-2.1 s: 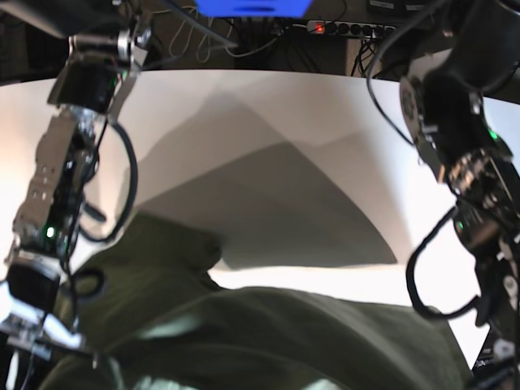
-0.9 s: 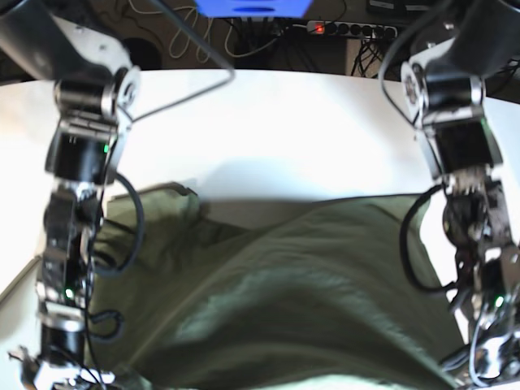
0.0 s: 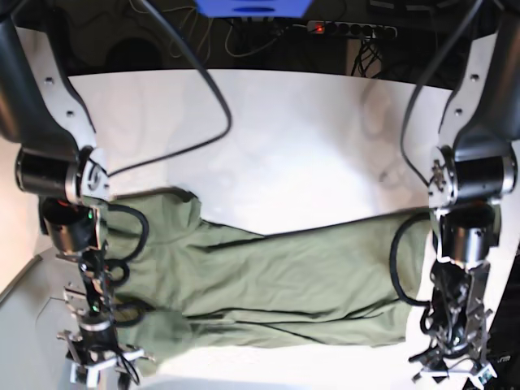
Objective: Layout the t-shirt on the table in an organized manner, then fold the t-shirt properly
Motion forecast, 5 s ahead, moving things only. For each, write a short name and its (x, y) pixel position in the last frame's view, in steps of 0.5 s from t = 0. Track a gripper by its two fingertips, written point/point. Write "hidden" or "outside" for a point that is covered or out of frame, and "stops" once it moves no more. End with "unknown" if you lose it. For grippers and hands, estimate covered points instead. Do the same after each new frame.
green t-shirt: (252, 280) (252, 280) (252, 280) (252, 280) (252, 272) (252, 261) (252, 250) (253, 273) (256, 321) (250, 339) (244, 358)
robot's left gripper: (466, 353)/(447, 370) (456, 265)/(436, 279) (452, 214)/(432, 226) (441, 218)/(426, 227) (427, 223)/(426, 224) (428, 223)/(427, 224) (449, 213)/(448, 214) (454, 273)/(452, 274) (439, 385)/(437, 386) outside outside
robot's right gripper: (126, 388)/(100, 381) (108, 307)/(84, 302) (110, 252)/(84, 250) (114, 213)/(88, 210) (132, 215)/(107, 214) (136, 207)/(134, 207) (94, 210)/(92, 211) (88, 277)/(86, 277) outside outside (60, 375)/(57, 375)

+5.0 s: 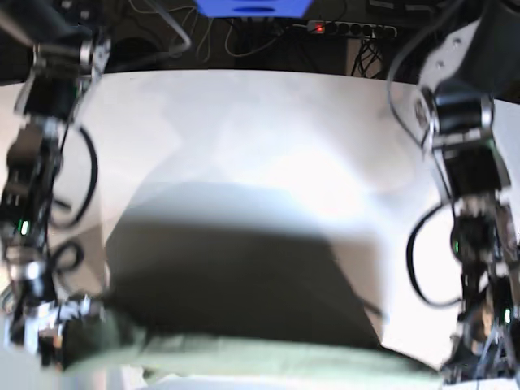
green t-shirt: (244, 358) (260, 271) (268, 231) (271, 210) (274, 202) (276, 217) (278, 232) (278, 235) stops
robot's left gripper: outside (470, 207)/(469, 209) (489, 157)/(488, 159) (489, 152)/(487, 154) (509, 144)/(508, 145) (500, 160)/(499, 162) (495, 210)/(494, 211) (487, 229)/(486, 231) (485, 232)/(484, 234) (491, 216)/(478, 232) (493, 178)/(474, 197)
robot's right gripper: (60, 375)/(57, 375) (112, 204)/(109, 205) (111, 132)/(109, 133) (130, 82)/(128, 82) (129, 85)/(127, 85) (138, 157)/(136, 157) (141, 220)/(139, 220) (140, 239)/(138, 239) (164, 241)/(162, 241) (159, 227)/(138, 231) (138, 184)/(113, 188)

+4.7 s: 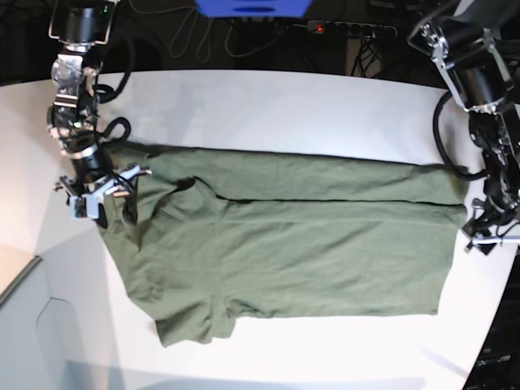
green t-shirt: (276, 237) (276, 237) (276, 237) (276, 236) (277, 243) (277, 250) (275, 232) (273, 199) (273, 178) (274, 169) (275, 168)
robot's left gripper: (497, 222)/(479, 243) (487, 166)/(469, 185) (471, 176)/(459, 187) (466, 181)/(465, 182) (472, 190)/(471, 191) (485, 237)/(484, 238) (478, 194)/(477, 195) (479, 139)/(478, 140) (481, 126)/(480, 127) (481, 114)/(480, 115) (486, 106)/(475, 117)
robot's right gripper: (136, 223)/(111, 225) (131, 167)/(106, 171) (120, 160)/(89, 162) (124, 153)/(98, 154) (105, 172)/(101, 172) (97, 230)/(93, 231) (89, 179)/(85, 180) (94, 128)/(90, 129) (101, 87)/(98, 88) (103, 79)/(100, 80) (92, 89)/(68, 92)

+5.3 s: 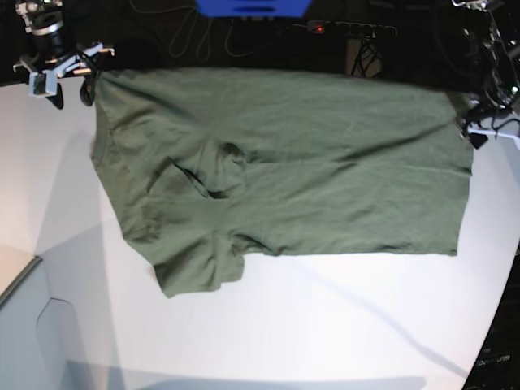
robot's left gripper: (499, 113)/(473, 137) (514, 168)/(489, 194) (514, 215)/(489, 240) (494, 221)/(464, 236) (486, 232)/(454, 242) (472, 229)/(439, 237) (465, 229)/(432, 237) (449, 232)/(441, 234) (446, 233)/(446, 233) (449, 244)/(449, 244) (457, 245)/(457, 246)
robot's right gripper: (89, 104)/(64, 107) (115, 212)/(87, 214) (130, 233)/(106, 233) (141, 226)/(127, 228) (135, 226)/(134, 226) (136, 226)/(135, 226) (136, 226)/(135, 226) (136, 226)/(135, 226) (135, 226)/(134, 226) (130, 226)/(128, 226) (127, 232)/(125, 233)

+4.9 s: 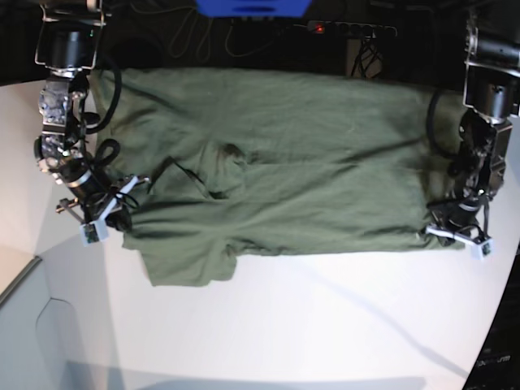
green t-shirt: (275, 167) (275, 156) (276, 145) (275, 138) stops
robot's left gripper: (446, 243)/(445, 243) (461, 233)/(461, 233) (460, 206)/(460, 206) (454, 167)/(442, 174) (485, 178)/(472, 190) (480, 182)/(467, 194) (470, 185)/(462, 192) (469, 195)/(468, 195) (480, 184)/(457, 201) (474, 170)/(453, 187) (464, 177)/(463, 177)
robot's right gripper: (128, 229)/(127, 230) (106, 221)/(105, 221) (112, 185)/(110, 185) (119, 158)/(114, 159) (122, 166)/(103, 169) (122, 166)/(103, 170) (121, 172)/(102, 175) stops

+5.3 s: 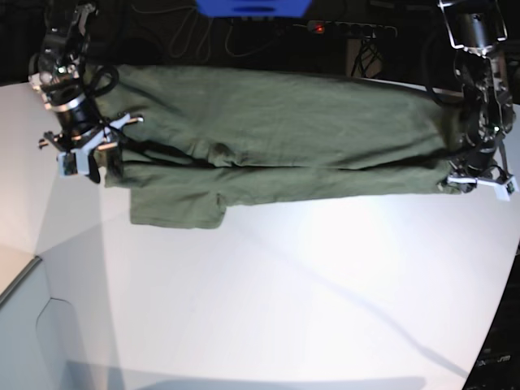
green t-shirt: (275, 138) (275, 139) (276, 139) (278, 144) (279, 159) (280, 164) (282, 152) (284, 142) (283, 137) (282, 132) (280, 131)
robot's left gripper: (466, 187)/(465, 187) (475, 198)/(475, 198) (476, 199)/(476, 200) (477, 209)/(477, 210) (474, 245)/(474, 246) (472, 260)/(471, 260) (473, 244)/(473, 245) (487, 216)/(486, 216) (492, 197)/(491, 197) (490, 178)/(490, 178) (473, 162)/(473, 163)
robot's right gripper: (120, 177)/(101, 181) (145, 219)/(118, 225) (140, 216)/(114, 218) (162, 207)/(142, 212) (139, 249)/(138, 249) (139, 270)/(138, 270) (143, 225)/(141, 226) (132, 169)/(130, 170) (145, 121)/(143, 122) (145, 106)/(143, 106) (137, 97)/(136, 97)

